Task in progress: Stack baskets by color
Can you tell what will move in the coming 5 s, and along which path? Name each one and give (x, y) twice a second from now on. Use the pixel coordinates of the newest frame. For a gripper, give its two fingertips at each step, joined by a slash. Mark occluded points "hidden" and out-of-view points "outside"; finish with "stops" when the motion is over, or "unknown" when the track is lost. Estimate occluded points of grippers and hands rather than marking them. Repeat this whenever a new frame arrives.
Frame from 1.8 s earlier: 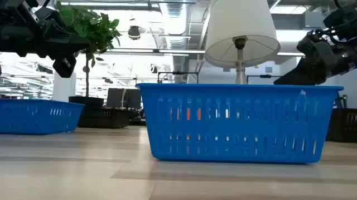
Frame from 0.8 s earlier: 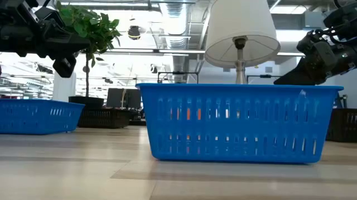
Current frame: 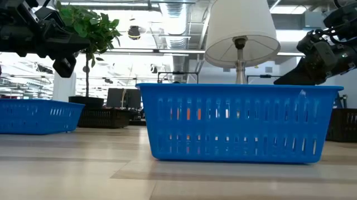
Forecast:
small black basket: (346, 126) (346, 126) (346, 126) (346, 126) (346, 126) (346, 126) (346, 126) (346, 126) (345, 125) (282, 88) (205, 49)
robot's left gripper: (89, 44)/(89, 44) (89, 44)/(89, 44) (91, 43)/(91, 43) (88, 19)/(88, 19) (97, 5)/(97, 5) (113, 15)/(112, 13) (114, 45)/(111, 35) (113, 47)/(110, 37) (112, 50)/(110, 40) stops
robot's right gripper: (274, 85)/(274, 86) (274, 85)/(274, 86) (273, 83)/(273, 84) (268, 52)/(268, 54) (257, 14)/(256, 17) (251, 29)/(250, 38) (309, 88)/(324, 89) (330, 116)/(347, 114) (327, 118)/(331, 118) (279, 78)/(279, 78) (210, 28)/(210, 28)

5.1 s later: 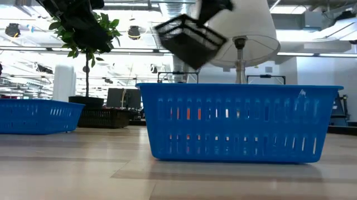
small black basket: (190, 41) (168, 62) (182, 85) (185, 89) (187, 91) hidden hidden hidden hidden hidden hidden
robot's left gripper: (110, 51)/(108, 40) (109, 53)/(107, 42) (109, 52)/(109, 41) (110, 52)/(110, 40) (110, 52)/(110, 40) (110, 52)/(110, 40) (127, 48)/(126, 39) (171, 52)/(173, 52) (185, 78)/(186, 78) (177, 88)/(177, 87) (177, 88)/(177, 87)
robot's right gripper: (196, 27)/(196, 27) (170, 49)/(170, 49) (181, 72)/(181, 72) (184, 78)/(184, 78) (183, 79)/(183, 78) (183, 79)/(183, 77) (198, 57)/(199, 57) (230, 3)/(230, 6) (257, 12)/(257, 15) (258, 12)/(258, 15) (254, 16)/(255, 18)

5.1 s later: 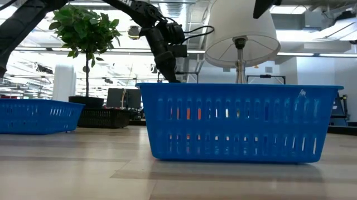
robot's left gripper: (177, 87)/(177, 87) (181, 93)/(181, 93) (176, 109)/(176, 109) (172, 111)/(171, 112) (170, 102)/(170, 104) (154, 80)/(154, 72) (141, 56)/(139, 43) (144, 52)/(143, 39) (140, 53)/(137, 40) (133, 55)/(128, 42) (139, 46)/(136, 38)
robot's right gripper: (254, 16)/(255, 18) (255, 14)/(255, 17) (256, 13)/(257, 16) (256, 14)/(256, 16) (255, 15)/(255, 18) (286, 10)/(285, 14) outside outside outside (303, 73)/(304, 73) (182, 40)/(183, 40)

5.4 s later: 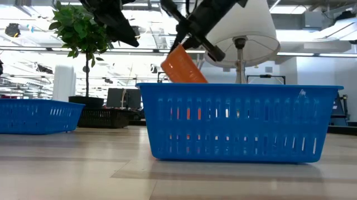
small orange basket: (186, 73) (189, 81) (187, 84) hidden hidden hidden hidden hidden hidden hidden hidden
small orange basket: hidden hidden hidden hidden hidden hidden hidden hidden hidden (146, 8) (168, 55)
robot's left gripper: (138, 45)/(135, 37) (138, 44)/(134, 36) (137, 46)/(132, 38) (137, 46)/(133, 38) (109, 61)/(102, 48) outside outside outside outside (157, 21)/(157, 21) (192, 72)/(192, 72)
robot's right gripper: (167, 58)/(167, 59) (171, 72)/(171, 73) (169, 74)/(172, 77) (170, 71)/(183, 79) (235, 29)/(247, 39) (259, 1)/(264, 15) (263, 3)/(265, 15) (264, 2)/(266, 14) (268, 2)/(270, 14) (275, 1)/(277, 13) (273, 10)/(277, 18)

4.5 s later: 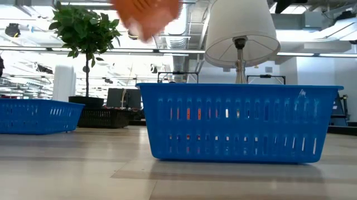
small orange basket: (146, 8) (168, 55) (182, 88) (183, 97) hidden hidden hidden hidden hidden hidden hidden
blue slotted basket: (27, 117) (27, 117) (27, 117) (27, 117) (27, 117) (27, 117) (27, 117) (27, 117) (30, 115) (46, 72) (107, 1)
robot's left gripper: (157, 21)/(157, 21) (192, 72)/(192, 72) (188, 85)/(188, 85) (190, 86)/(187, 84) (163, 74)/(162, 68) (114, 49)/(108, 41) (81, 95)/(72, 92) (68, 110)/(59, 108) (59, 121)/(53, 120) (82, 82)/(82, 82) outside
robot's right gripper: (275, 1)/(277, 13) (273, 10)/(277, 18) (266, 13)/(271, 21) (264, 13)/(268, 21) (271, 18)/(273, 26) (261, 11)/(263, 21) (260, 10)/(262, 21) (260, 10)/(262, 21) (259, 10)/(262, 21) (260, 11)/(263, 21) (264, 12)/(264, 22)

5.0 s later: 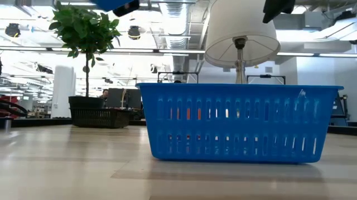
blue slotted basket: (107, 1) (188, 2) (209, 27) (216, 50) (223, 73) (230, 96) (235, 114) stops
robot's left gripper: outside outside (229, 41)/(229, 41) (224, 66)/(224, 66) (217, 68)/(217, 64) (227, 41)/(229, 25) (178, 4)/outside (168, 1)/outside (165, 8)/outside (164, 9)/outside (160, 7)/outside
robot's right gripper: (264, 12)/(264, 22) (292, 15)/(291, 24) outside outside outside outside (281, 26)/(285, 32) (264, 90)/(275, 88) (261, 113)/(272, 110) (270, 128)/(280, 124) (291, 120)/(293, 119)

